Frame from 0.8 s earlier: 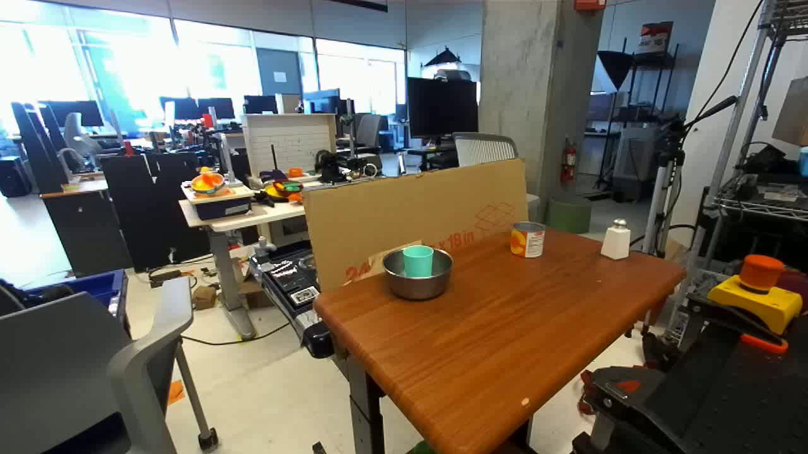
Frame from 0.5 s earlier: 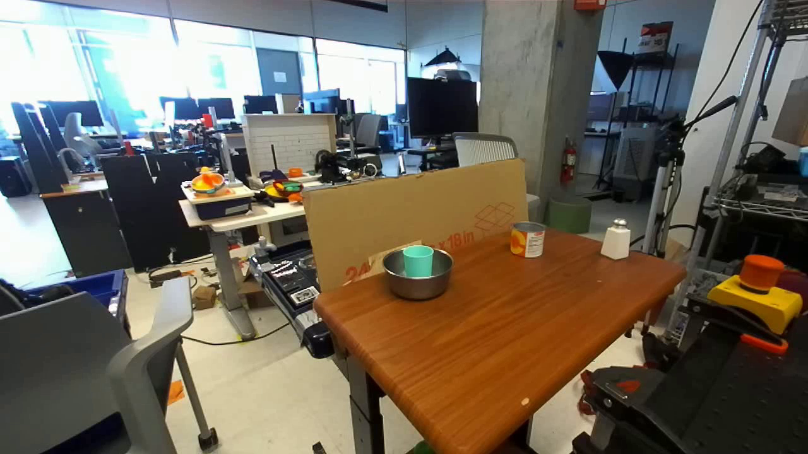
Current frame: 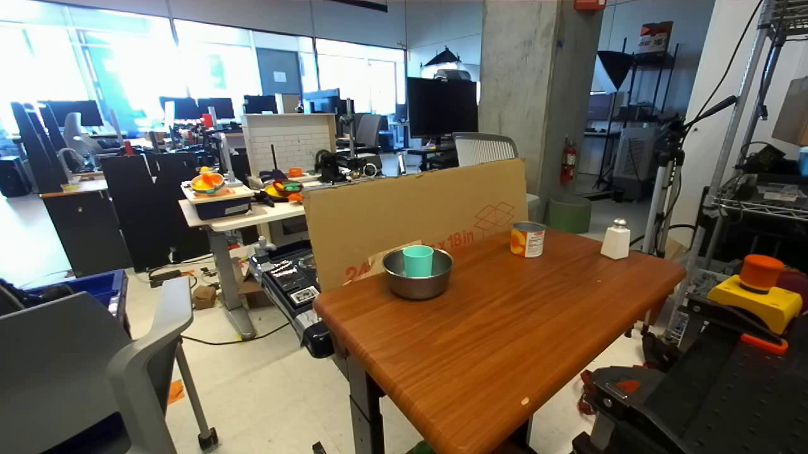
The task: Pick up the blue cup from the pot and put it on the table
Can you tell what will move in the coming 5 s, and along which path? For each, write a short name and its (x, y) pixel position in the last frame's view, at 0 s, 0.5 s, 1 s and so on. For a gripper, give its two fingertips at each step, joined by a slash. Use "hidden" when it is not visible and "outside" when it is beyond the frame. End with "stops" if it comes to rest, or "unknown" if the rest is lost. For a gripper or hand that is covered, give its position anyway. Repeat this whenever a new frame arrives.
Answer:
teal plastic cup: (418, 267) (418, 267) (418, 267) (418, 267) (418, 267) (418, 267) (418, 267) (418, 267) (423, 265) (423, 252) (445, 243)
gripper: outside (643, 75)/(600, 71) (544, 123)/(499, 124) (507, 163)/(462, 168) (487, 193)/(444, 204) (470, 213)/(427, 227) (460, 227)/(419, 241) (455, 239)/(418, 252) (447, 247)/(433, 253) (437, 246)/(435, 246) (441, 212)/(440, 213)

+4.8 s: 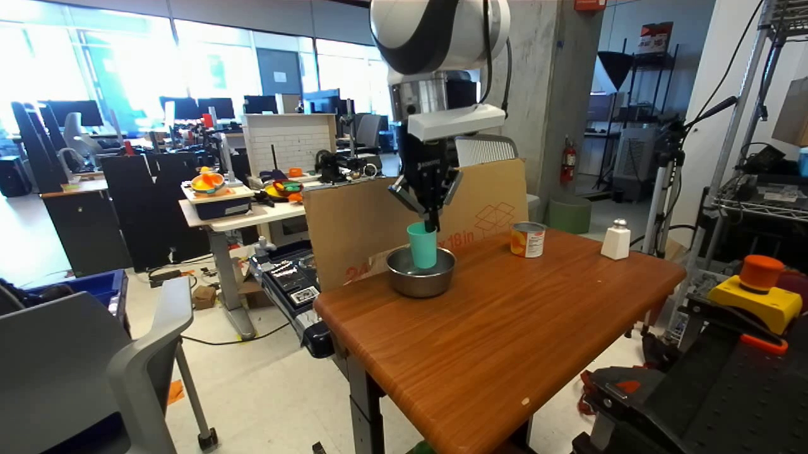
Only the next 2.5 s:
teal plastic cup: (423, 245) (478, 240) (533, 235) (557, 264) (563, 273) (564, 274)
gripper: (435, 231)/(433, 231) (481, 193)/(480, 193) (546, 213)/(545, 213) (570, 255)/(569, 256) (580, 258)/(568, 264) (589, 211)/(561, 222)

